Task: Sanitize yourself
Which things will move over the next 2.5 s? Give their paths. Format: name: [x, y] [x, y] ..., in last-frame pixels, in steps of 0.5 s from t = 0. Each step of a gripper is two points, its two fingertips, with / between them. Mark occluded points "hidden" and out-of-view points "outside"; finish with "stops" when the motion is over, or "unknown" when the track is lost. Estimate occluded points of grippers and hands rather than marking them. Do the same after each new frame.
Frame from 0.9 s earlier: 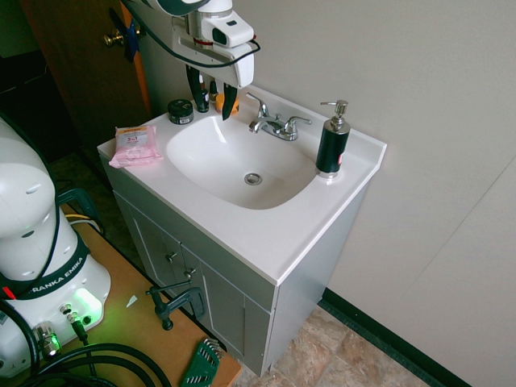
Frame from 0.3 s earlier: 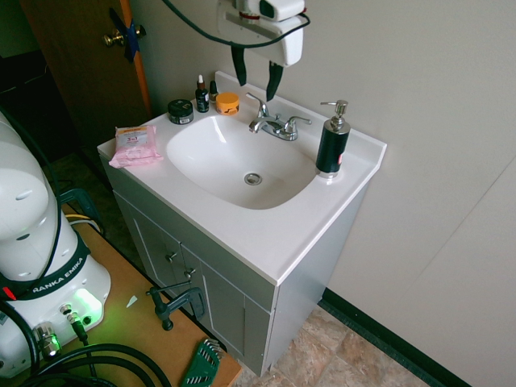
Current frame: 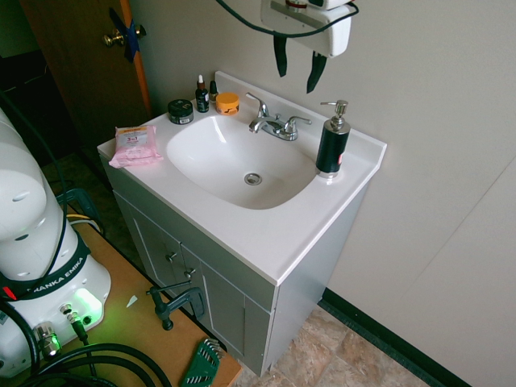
gripper: [314, 89]/[289, 74] [347, 90]/[321, 74] [346, 85]/[331, 76] [344, 94]/[341, 92] [343, 99]/[343, 99] [343, 105]/[343, 105]

